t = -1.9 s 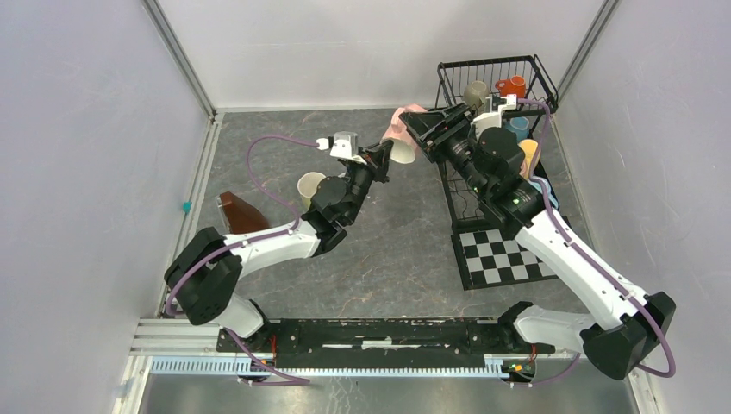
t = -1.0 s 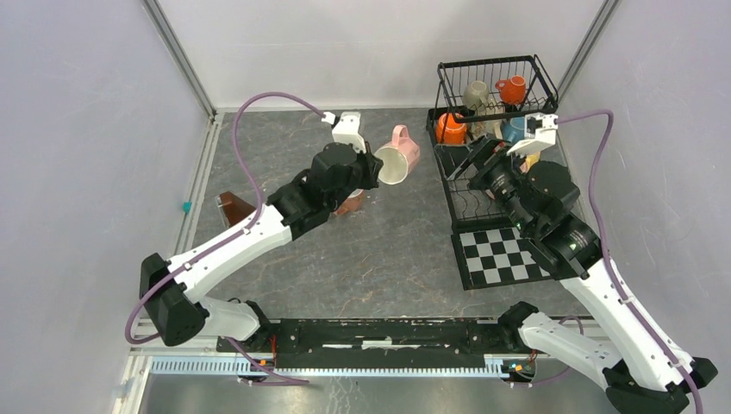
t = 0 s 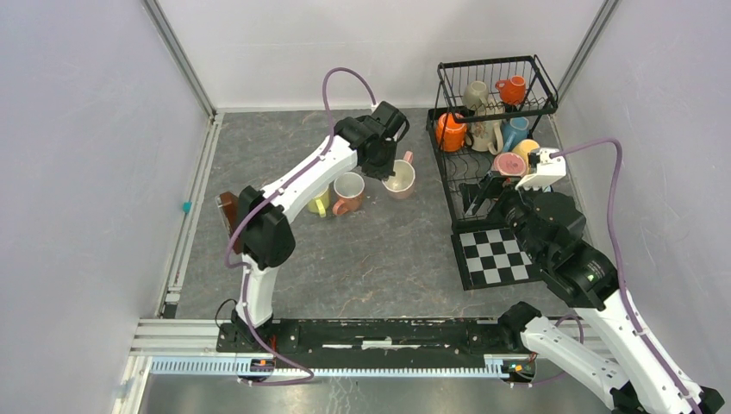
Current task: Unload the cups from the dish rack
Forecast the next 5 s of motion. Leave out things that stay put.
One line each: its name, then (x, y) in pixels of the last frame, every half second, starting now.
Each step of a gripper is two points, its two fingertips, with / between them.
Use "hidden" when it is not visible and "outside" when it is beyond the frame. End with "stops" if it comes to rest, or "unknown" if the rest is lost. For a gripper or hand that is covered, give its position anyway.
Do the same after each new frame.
plain pink mug: (400, 178) (391, 187) (387, 188) stops
robot's left gripper: (386, 179)/(386, 179) (378, 186)/(378, 186) (373, 186)/(373, 186) (373, 186)/(373, 186) (371, 179)/(377, 180) (370, 178)/(377, 179) (368, 178)/(377, 180) (364, 173)/(380, 176) (361, 156)/(393, 161) (361, 173)/(390, 182) (359, 184)/(387, 193)
robot's right gripper: (461, 182)/(496, 183) (456, 186)/(491, 186) (452, 189)/(487, 188) (449, 190)/(484, 189) (447, 192)/(481, 190) (446, 193)/(481, 191) (445, 194)/(479, 193) (445, 195)/(480, 193) (454, 194)/(490, 195) (478, 183)/(513, 190) (480, 186)/(514, 193)

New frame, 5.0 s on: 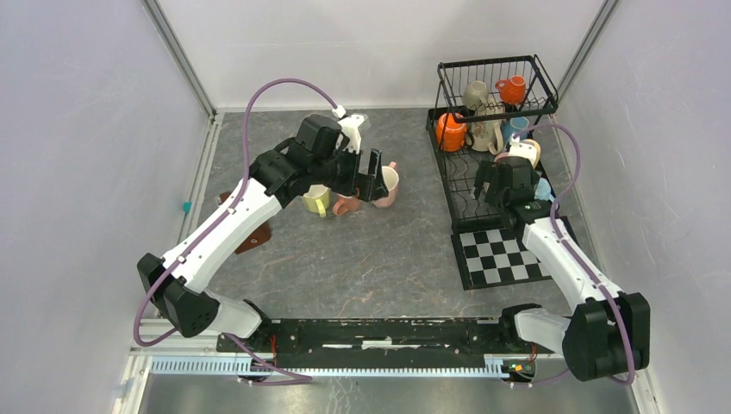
pink patterned mug: (504, 172) (504, 172) (504, 172) (504, 172) (502, 172) (499, 172) (498, 172) (496, 173) (494, 172) (492, 171) (485, 174)
robot's left gripper: (359, 184)/(387, 193) (359, 184)/(387, 193) (359, 183)/(387, 193) (359, 183)/(387, 193) (354, 183)/(383, 192) (334, 179)/(366, 182) (327, 174)/(359, 176) (331, 180)/(361, 179) (342, 187)/(370, 182) (355, 189)/(379, 181) (370, 189)/(388, 175)
robot's right gripper: (481, 187)/(514, 194) (484, 185)/(517, 192) (483, 187)/(515, 191) (473, 188)/(504, 192) (483, 193)/(507, 197) (489, 195)/(504, 197) (496, 197)/(500, 197) (495, 197)/(501, 198) (495, 192)/(500, 193) (495, 194)/(501, 195) (486, 198)/(492, 199)

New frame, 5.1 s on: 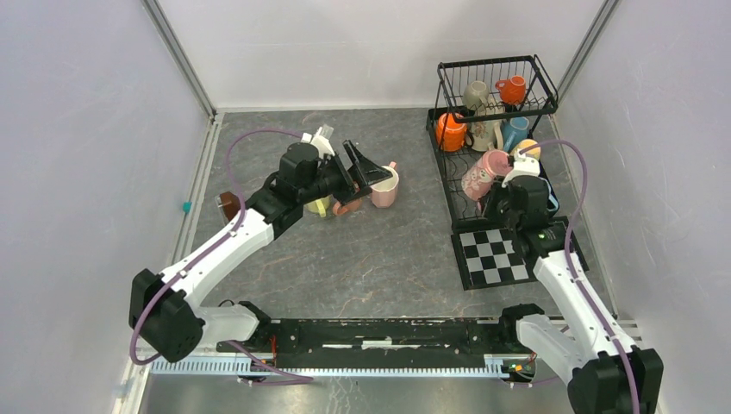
pink patterned mug: (484, 175) (443, 178) (423, 162) (414, 155) (406, 151) (398, 147) (391, 153) (372, 169) (314, 210) (293, 228) (290, 228)
robot's left gripper: (372, 189)/(391, 174) (382, 189)/(398, 173) (384, 176)/(394, 158) (388, 155)/(386, 140) (389, 147)/(384, 137) (388, 144)/(387, 142) (392, 148)/(392, 146) (375, 161)/(375, 160) (322, 202)/(324, 202) (300, 222)/(303, 221) (302, 218)/(304, 218)
robot's right gripper: (482, 199)/(487, 199) (443, 201)/(447, 201) (419, 185)/(423, 186) (404, 174)/(407, 175) (397, 169)/(398, 170) (393, 173)/(395, 174) (395, 179)/(409, 176) (418, 183)/(444, 175) (420, 187)/(449, 179) (420, 189)/(449, 180) (421, 193)/(449, 184)

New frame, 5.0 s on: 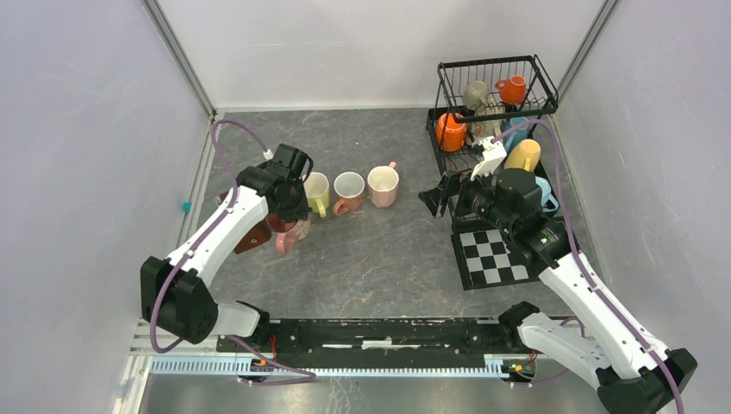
light blue mug: (539, 193) (539, 193) (539, 193) (539, 193) (539, 193) (539, 193) (539, 193) hidden (527, 198) stops
robot's left gripper: (302, 218)/(304, 218) (302, 221)/(304, 220) (304, 221)/(306, 221) (303, 218)/(310, 217) (300, 213)/(316, 208) (296, 196)/(326, 190) (325, 202)/(354, 203) (334, 217)/(362, 221) stops
robot's right gripper: (421, 193)/(449, 184) (420, 194)/(448, 185) (420, 196)/(448, 187) (419, 197)/(447, 188) (421, 198)/(449, 190) (428, 196)/(459, 191) (471, 176)/(507, 182) (509, 178)/(544, 190) (523, 185)/(555, 199) (517, 187)/(548, 201) (519, 186)/(547, 197)

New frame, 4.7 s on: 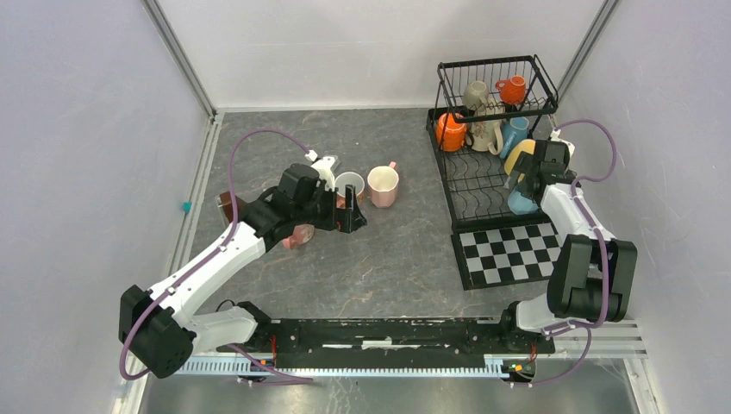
light blue mug: (524, 198) (521, 197) (509, 192) (493, 182) (478, 172) (438, 164) (418, 154) (407, 147) (403, 145) stops
robot's left gripper: (338, 217)/(365, 222) (339, 218)/(366, 223) (340, 219)/(367, 223) (343, 217)/(369, 222) (370, 201)/(391, 196) (387, 184)/(403, 174) (393, 165)/(402, 154) (400, 155)/(401, 148) (399, 149)/(399, 147) (399, 149)/(399, 147) (392, 135)/(391, 133)
robot's right gripper: (517, 187)/(548, 200) (519, 185)/(546, 195) (499, 181)/(526, 187) (489, 176)/(517, 180) (475, 164)/(504, 167) (436, 161)/(460, 162) (416, 153)/(436, 156) (408, 142)/(422, 147) (404, 142)/(415, 147) stops

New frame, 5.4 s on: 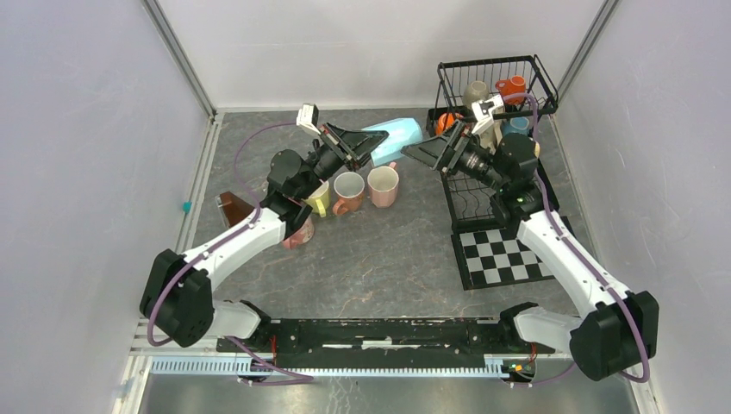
light blue mug: (392, 141) (381, 162) (364, 201) (349, 228) (340, 238) (334, 237) (331, 234) stops
robot's left gripper: (388, 134)/(387, 132) (382, 153)/(383, 151) (370, 192)/(372, 191) (360, 228)/(362, 228) (351, 234)/(353, 235) (346, 236)/(349, 237) (342, 236)/(344, 237) (339, 234)/(341, 235) (339, 232)/(341, 234) (334, 225)/(346, 233) (327, 211)/(355, 226)
robot's right gripper: (404, 148)/(415, 153) (418, 158)/(440, 158) (429, 169)/(456, 166) (430, 174)/(458, 171) (430, 177)/(458, 174) (430, 180)/(458, 177) stops

